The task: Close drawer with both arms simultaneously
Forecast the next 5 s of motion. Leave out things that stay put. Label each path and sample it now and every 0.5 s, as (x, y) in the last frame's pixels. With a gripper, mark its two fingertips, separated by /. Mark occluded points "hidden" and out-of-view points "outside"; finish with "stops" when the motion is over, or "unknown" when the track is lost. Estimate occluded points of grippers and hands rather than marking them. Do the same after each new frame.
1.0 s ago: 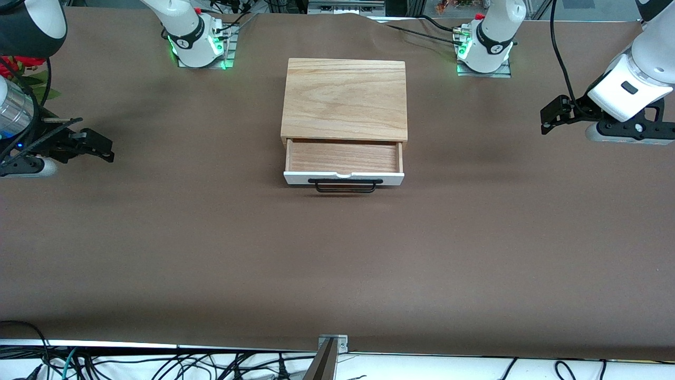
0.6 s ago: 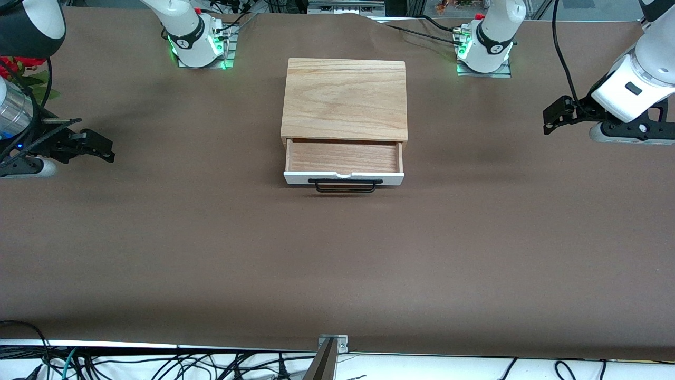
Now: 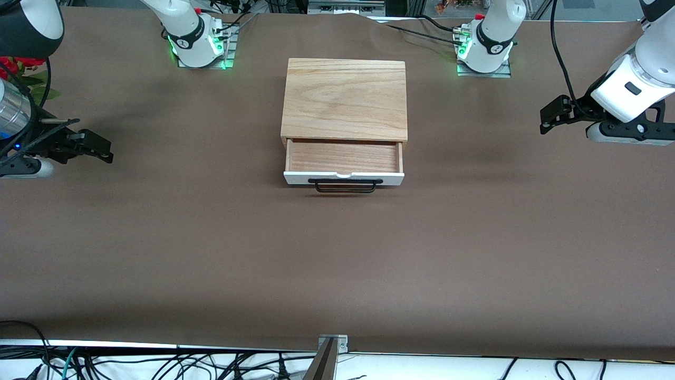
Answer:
robot's left gripper: (542, 130)/(584, 133) (542, 130)/(584, 133) (542, 130)/(584, 133) (540, 130)/(582, 133) (537, 130)/(578, 134) (490, 150)/(524, 156) (427, 190)/(456, 197) (382, 189)/(409, 195) (365, 182)/(391, 187) (360, 177)/(386, 183) (360, 173)/(385, 179)
robot's right gripper: (69, 160)/(110, 160) (69, 160)/(110, 160) (69, 160)/(110, 160) (69, 160)/(110, 160) (70, 161)/(110, 161) (105, 189)/(141, 187) (200, 216)/(229, 212) (258, 222)/(287, 215) (281, 208)/(307, 201) (289, 195)/(315, 188) (297, 183)/(323, 178)

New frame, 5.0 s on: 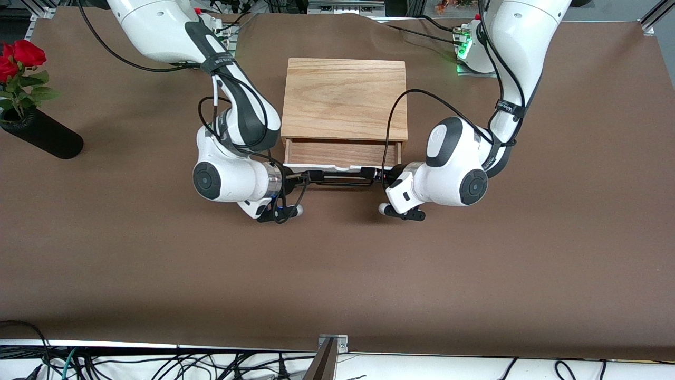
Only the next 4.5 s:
white-fronted wooden drawer: (344, 138) (344, 133) (344, 125) (344, 120) (344, 115) stops
robot's left gripper: (360, 173)/(385, 179) (360, 168)/(385, 174) (360, 160)/(385, 167) (361, 155)/(386, 162) (363, 146)/(388, 153) (368, 143)/(393, 150) (404, 157)/(434, 167) (476, 172)/(514, 181) (551, 146)/(596, 148) (545, 132)/(586, 129)
robot's right gripper: (296, 184)/(322, 178) (302, 175)/(328, 169) (301, 166)/(326, 160) (300, 159)/(326, 153) (304, 155)/(329, 148) (304, 151)/(329, 144) (304, 157)/(330, 150) (258, 195)/(288, 189) (176, 218)/(210, 215) (73, 193)/(114, 195)

